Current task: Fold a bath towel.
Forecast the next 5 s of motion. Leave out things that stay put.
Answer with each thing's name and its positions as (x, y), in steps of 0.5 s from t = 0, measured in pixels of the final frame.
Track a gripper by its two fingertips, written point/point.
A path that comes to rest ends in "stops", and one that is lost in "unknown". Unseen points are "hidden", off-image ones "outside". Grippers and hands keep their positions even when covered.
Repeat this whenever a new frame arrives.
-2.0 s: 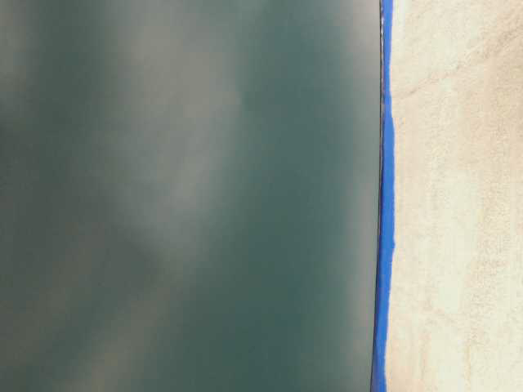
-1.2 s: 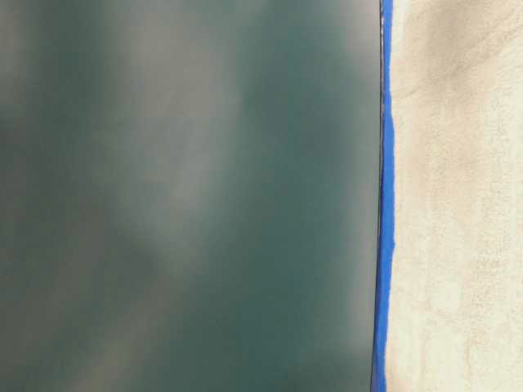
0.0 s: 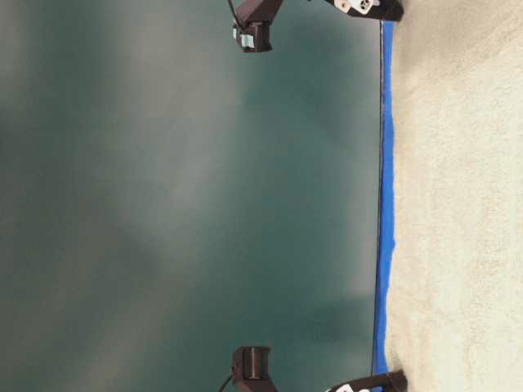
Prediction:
beige bath towel: (459, 196) (425, 198) (413, 194) (461, 196) (491, 189) (504, 188) (510, 188) stops
right gripper: (401, 18)/(402, 11) (324, 16)/(324, 11) outside outside outside outside outside outside outside outside outside
left gripper: (404, 373)/(406, 381) (321, 373)/(322, 380) outside outside outside outside outside outside outside outside outside

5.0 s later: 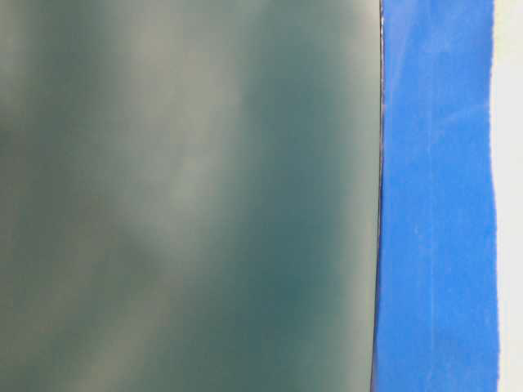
beige bath towel: (511, 189) (440, 195) (384, 199) (336, 204) (304, 212) (293, 201) (376, 195) (438, 175) (452, 172) (458, 171) (458, 171)
right gripper: outside outside outside outside outside outside (214, 59)/(218, 53) (288, 125)/(289, 119) (293, 106)/(296, 101) (341, 56)/(343, 52) (382, 54)/(382, 47)

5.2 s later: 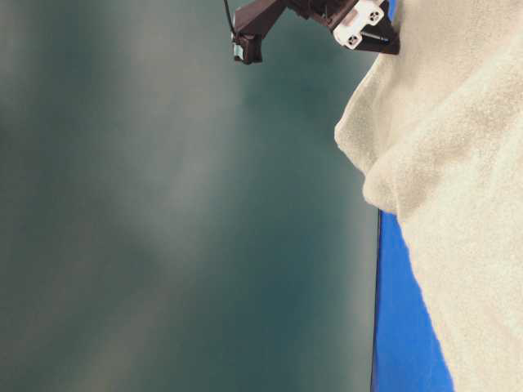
beige bath towel: (458, 171) (455, 169) (458, 178) (465, 194) (467, 200) (464, 198) stops
right gripper: (398, 53)/(398, 46) (374, 32)/(375, 26) (387, 75)/(388, 69) (423, 158)/(424, 151) (451, 202)/(454, 195) (407, 203)/(406, 188) (303, 115)/(301, 98) (268, 16)/(272, 9) (281, 10)/(286, 5) (294, 4)/(299, 1) (303, 11)/(311, 4)

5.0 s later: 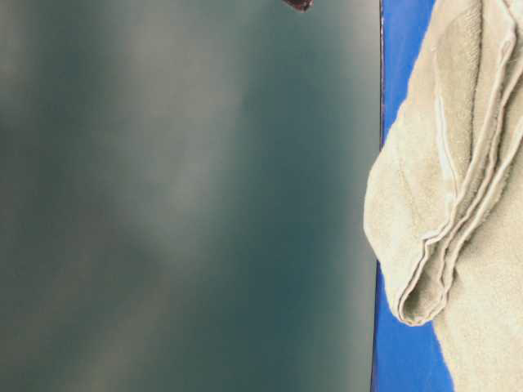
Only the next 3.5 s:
beige bath towel: (462, 196) (457, 193) (433, 180) (444, 176) (445, 180) stops
right gripper: (303, 11)/(311, 4) (303, 10)/(311, 4) (304, 7)/(312, 1) (304, 4)/(313, 0) (292, 5)/(302, 1) (278, 7)/(289, 2) outside outside
left gripper: outside outside (340, 171)/(317, 165) (378, 147)/(354, 142) (316, 174)/(283, 162) (213, 232)/(176, 215) (75, 349)/(63, 343) outside

